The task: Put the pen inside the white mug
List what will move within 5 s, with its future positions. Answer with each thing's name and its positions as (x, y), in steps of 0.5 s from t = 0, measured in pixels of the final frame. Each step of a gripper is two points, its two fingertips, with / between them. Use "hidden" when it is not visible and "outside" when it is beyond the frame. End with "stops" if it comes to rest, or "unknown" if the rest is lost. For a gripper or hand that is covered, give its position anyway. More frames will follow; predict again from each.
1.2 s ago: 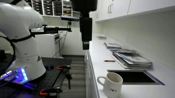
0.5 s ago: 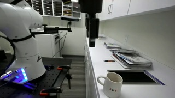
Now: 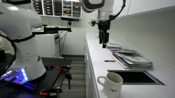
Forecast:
orange and black pen: (110, 61) (110, 61) (110, 61) (110, 61) (110, 61) (112, 62) (119, 66) (123, 69) (130, 68) (129, 67) (123, 70)
black robot gripper: (104, 48)/(101, 44) (107, 51)/(104, 47) (109, 56)/(105, 52) (111, 61)/(108, 57) (111, 62)/(109, 60) (113, 63)/(112, 62) (119, 67)/(119, 66) (123, 70)/(122, 69) (128, 69)/(127, 68) (127, 68)/(127, 67) (122, 70)/(123, 69)

